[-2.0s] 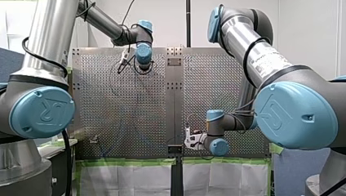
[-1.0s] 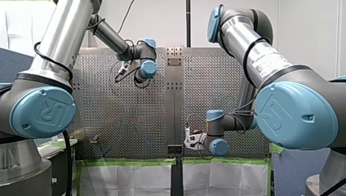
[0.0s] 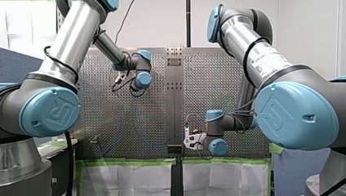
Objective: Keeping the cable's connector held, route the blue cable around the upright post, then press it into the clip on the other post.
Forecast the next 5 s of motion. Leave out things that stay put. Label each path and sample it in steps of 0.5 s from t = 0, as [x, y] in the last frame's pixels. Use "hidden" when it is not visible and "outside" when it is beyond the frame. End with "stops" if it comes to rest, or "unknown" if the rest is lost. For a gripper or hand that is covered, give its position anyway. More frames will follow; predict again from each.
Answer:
robot's left gripper: [137, 86] [137, 89] [137, 96] [137, 103] [137, 111] [136, 120] [136, 126] [140, 132] [144, 143] [152, 146] [158, 148]

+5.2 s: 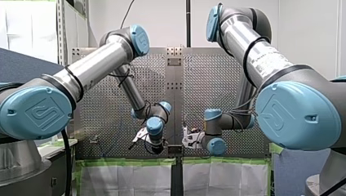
robot's left gripper: [160, 151] [163, 156] [165, 155] [161, 147] [162, 141] [160, 145] [145, 142] [146, 143] [149, 148] [154, 151] [163, 149]

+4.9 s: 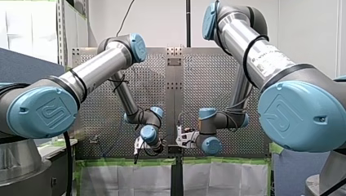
robot's left gripper: [161, 149] [167, 146] [168, 145] [167, 145] [166, 144] [167, 141] [166, 141] [168, 140] [168, 140] [170, 141] [166, 139]
robot's right gripper: [190, 133] [192, 135] [196, 136] [199, 137] [200, 140] [202, 142] [206, 145] [211, 146] [213, 146] [212, 146] [216, 147]

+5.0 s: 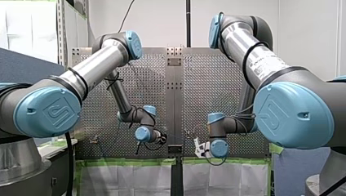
robot's left gripper: [166, 139] [162, 141] [163, 145] [162, 143] [167, 142] [171, 142] [171, 143] [169, 146] [170, 146] [171, 143] [173, 144]
robot's right gripper: [216, 147] [218, 147] [220, 147] [220, 147] [218, 147] [211, 143] [208, 142] [203, 142] [195, 142] [192, 141] [189, 140]

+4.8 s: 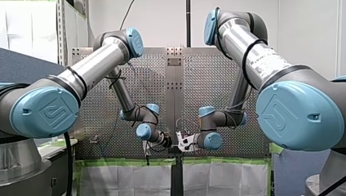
robot's left gripper: [172, 143] [175, 143] [174, 140] [170, 138] [171, 136] [175, 136] [176, 136] [175, 136] [175, 136] [175, 135] [172, 138]
robot's right gripper: [189, 140] [187, 140] [183, 138] [184, 139] [184, 139] [183, 139] [183, 139] [183, 139] [183, 139] [188, 146] [195, 147]

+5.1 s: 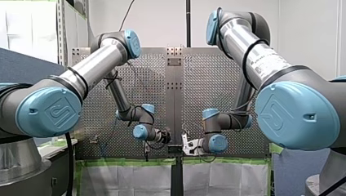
robot's left gripper: [171, 139] [169, 152] [167, 155] [163, 151] [161, 155] [163, 149] [164, 147] [169, 144] [169, 144] [165, 149] [170, 152]
robot's right gripper: [196, 147] [197, 145] [190, 144] [192, 145] [195, 145] [194, 145] [193, 145] [193, 145] [193, 145] [200, 146] [208, 146]

